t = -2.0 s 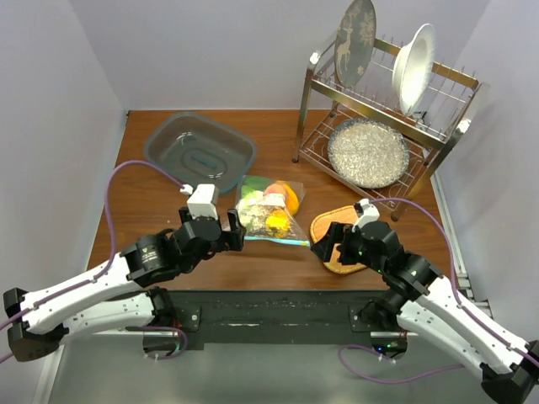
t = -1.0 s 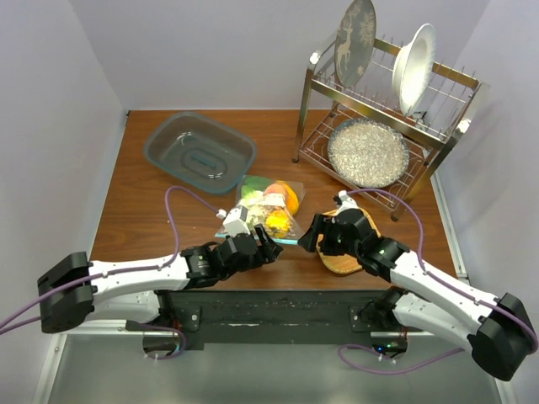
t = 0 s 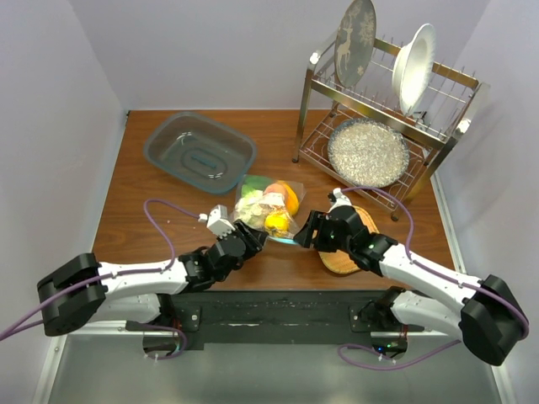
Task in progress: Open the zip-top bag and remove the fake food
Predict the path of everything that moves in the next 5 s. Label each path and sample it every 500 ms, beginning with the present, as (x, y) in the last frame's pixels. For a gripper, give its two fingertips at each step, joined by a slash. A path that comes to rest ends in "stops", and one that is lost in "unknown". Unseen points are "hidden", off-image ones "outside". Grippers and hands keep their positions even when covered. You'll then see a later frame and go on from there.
clear zip-top bag with blue zipper: (267, 210) (261, 211) (258, 215) (255, 217) (252, 219) (252, 220) (251, 220) (251, 220) (251, 221) (253, 224) (259, 228)
yellow bell pepper: (276, 223) (269, 224) (265, 228) (264, 230) (263, 231) (263, 232) (263, 233) (263, 233) (263, 234) (265, 237) (269, 240)
fake peach: (275, 194) (274, 197) (271, 202) (270, 205) (270, 207) (270, 208) (269, 208) (269, 209) (270, 208) (272, 211) (275, 214)
fake cauliflower: (252, 208) (246, 205) (243, 209) (242, 211) (242, 212) (241, 212) (241, 213) (241, 213) (241, 214) (243, 216) (247, 220)
orange fake mango: (289, 198) (287, 201) (285, 206) (284, 209) (284, 211) (284, 212) (284, 212) (284, 213) (284, 213) (286, 215) (289, 218)
dark green fake fruit: (256, 186) (257, 184) (256, 187) (257, 189) (259, 190) (258, 190) (258, 190) (258, 191) (258, 192) (258, 194) (260, 197)
robot's left gripper: (258, 237)/(266, 232) (247, 234)/(247, 234) (241, 238)/(241, 238) (251, 258)/(258, 257) (263, 262)/(269, 261) (270, 262)/(273, 262) (268, 260)/(272, 259) (268, 259)/(271, 258) (268, 257)/(269, 257) (264, 256)/(264, 256) (241, 252)/(242, 252)
robot's right gripper: (295, 238)/(310, 240) (285, 240)/(300, 242) (278, 246)/(282, 247) (276, 249)/(276, 249) (271, 253)/(271, 253) (270, 253)/(270, 253) (269, 253)/(269, 253) (269, 253)/(269, 253) (270, 253)/(270, 253) (273, 256)/(273, 256) (281, 260)/(281, 260)

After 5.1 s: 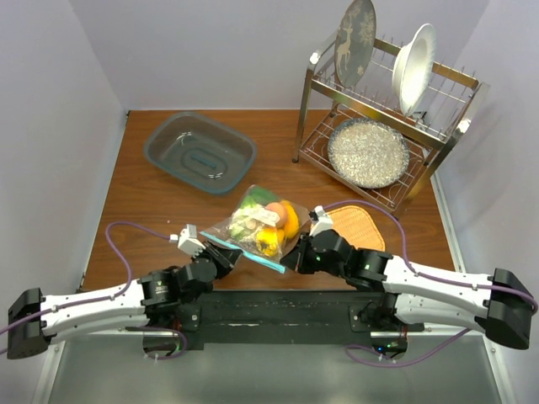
robot's left gripper: (238, 251)/(239, 250) (220, 238)/(221, 237) (214, 231)/(215, 231) (215, 224)/(216, 224) (218, 223)/(219, 223) (218, 223)/(219, 223) (219, 224)/(220, 224) (219, 226)/(220, 226) (224, 242)/(230, 241) (243, 249)/(248, 250) (249, 247)/(260, 247)
robot's right gripper: (282, 261)/(282, 261) (288, 263)/(288, 263) (292, 263)/(292, 263) (278, 253)/(293, 248) (262, 258)/(279, 244) (261, 252)/(275, 242) (259, 252)/(275, 241) (267, 246)/(269, 245) (257, 239)/(257, 239) (248, 229)/(248, 229) (256, 240)/(265, 237)

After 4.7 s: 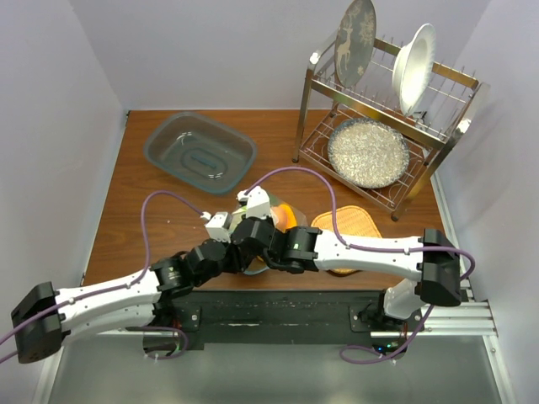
yellow bell pepper: hidden hidden (270, 244) (268, 244) (263, 245) (260, 246) (259, 247) (254, 247) (254, 253) (247, 237) (228, 192)
robot's left gripper: (247, 253)/(254, 254) (248, 246)/(260, 246) (247, 244)/(260, 244) (245, 247)/(263, 249) (250, 241)/(272, 245) (248, 248)/(271, 253) (248, 255)/(268, 260) (245, 249)/(266, 253) (237, 260)/(258, 263) (252, 238)/(272, 242) (206, 169)/(225, 160)
robot's right gripper: (251, 231)/(251, 231) (265, 240)/(279, 235) (288, 237)/(302, 235) (279, 235)/(288, 234) (277, 238)/(285, 237) (274, 240)/(288, 239) (273, 242)/(289, 240) (282, 238)/(285, 238) (283, 237)/(286, 237) (281, 229)/(288, 228) (288, 231)/(298, 231)

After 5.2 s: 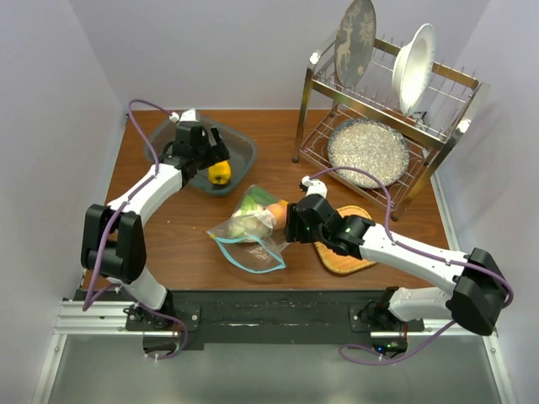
fake peach: (275, 215) (276, 216) (277, 218) (278, 220) (283, 235) (283, 240) (281, 241) (278, 245) (277, 246) (277, 247) hidden
orange fake mango: (289, 217) (289, 218) (290, 221) (291, 221) (297, 234) (299, 238) (297, 238) (295, 238) (293, 236) stops
dark green fake fruit: (259, 199) (259, 199) (259, 199) (259, 199) (267, 205) (272, 208) (272, 209) (270, 209) (268, 208) stops
robot's left gripper: (202, 161)/(227, 153) (203, 178)/(217, 176) (221, 234)/(222, 234) (244, 261)/(244, 261) (256, 246)/(269, 247) (257, 246)/(272, 249) (257, 250)/(266, 253) (252, 250)/(271, 259) (254, 249)/(272, 258) (249, 251)/(267, 256) (246, 256)/(269, 259)
robot's right gripper: (285, 231)/(301, 229) (278, 221)/(298, 219) (270, 202)/(291, 201) (273, 202)/(289, 200) (276, 221)/(288, 219) (282, 217)/(301, 214) (283, 234)/(302, 235) (282, 232)/(283, 232) (279, 223)/(293, 222) (284, 235)/(290, 235) (271, 245)/(283, 243)

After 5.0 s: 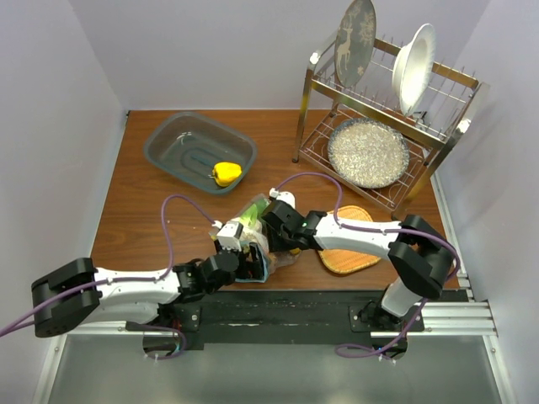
clear zip-top bag with blue zipper: (258, 238) (257, 237) (258, 237) (258, 237) (258, 237) (258, 237) (258, 237) (260, 238) (261, 239) (266, 245) (269, 246)
fake peach: hidden hidden hidden (245, 256) hidden (193, 171) (166, 154) (171, 152) stops
fake cauliflower: (250, 227) (248, 226) (248, 226) (248, 226) (248, 228) (248, 228) (248, 228) (248, 230) (248, 232) (252, 237) (254, 240)
orange fake mango: (291, 237) hidden hidden hidden (287, 223) (287, 223) (289, 225) (291, 227) (291, 230) (294, 241) (296, 243)
robot's left gripper: (246, 256)/(269, 259) (243, 255)/(264, 257) (237, 253)/(258, 256) (229, 237)/(249, 238) (195, 176)/(216, 167) (185, 155)/(210, 144) (208, 204)/(215, 202) (226, 247)/(228, 247) (236, 259)/(239, 259) (231, 252)/(250, 249) (233, 250)/(250, 246)
robot's right gripper: (271, 245)/(283, 243) (269, 248)/(286, 243) (278, 241)/(294, 237) (277, 234)/(294, 231) (280, 231)/(299, 228) (280, 232)/(300, 228) (270, 227)/(289, 222) (245, 211)/(264, 207) (242, 212)/(259, 209) (250, 220)/(267, 217) (257, 222)/(270, 220)

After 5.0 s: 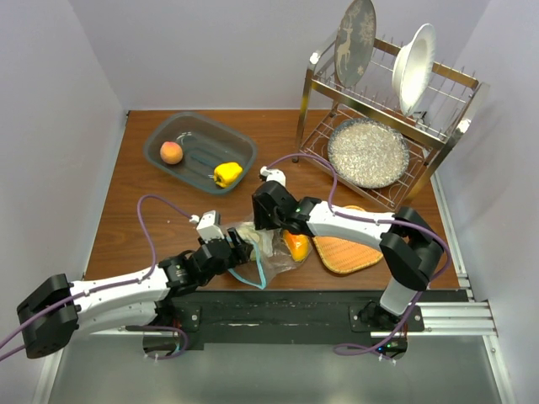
fake cauliflower: (253, 240) (254, 240) (258, 239) (258, 241) (257, 250) (255, 236) (251, 208) (225, 166) (197, 138) (198, 138) (202, 138)
orange fake mango: (296, 243) (295, 242) (296, 237) (297, 236) (301, 231) (305, 228) stops
robot's left gripper: (233, 250)/(250, 246) (234, 248)/(253, 245) (239, 245)/(261, 241) (250, 241)/(260, 239) (246, 251)/(253, 251) (242, 257)/(249, 257) (237, 210)/(246, 209) (199, 156)/(213, 148) (193, 161)/(210, 152) (236, 241)/(239, 240) (256, 262)/(264, 262)
robot's right gripper: (257, 222)/(270, 220) (260, 221)/(271, 219) (259, 221)/(269, 219) (259, 221)/(269, 219) (264, 225)/(282, 223) (271, 222)/(290, 221) (273, 222)/(292, 221) (270, 220)/(290, 218) (275, 219)/(298, 214) (270, 194)/(293, 191) (275, 191)/(293, 188)

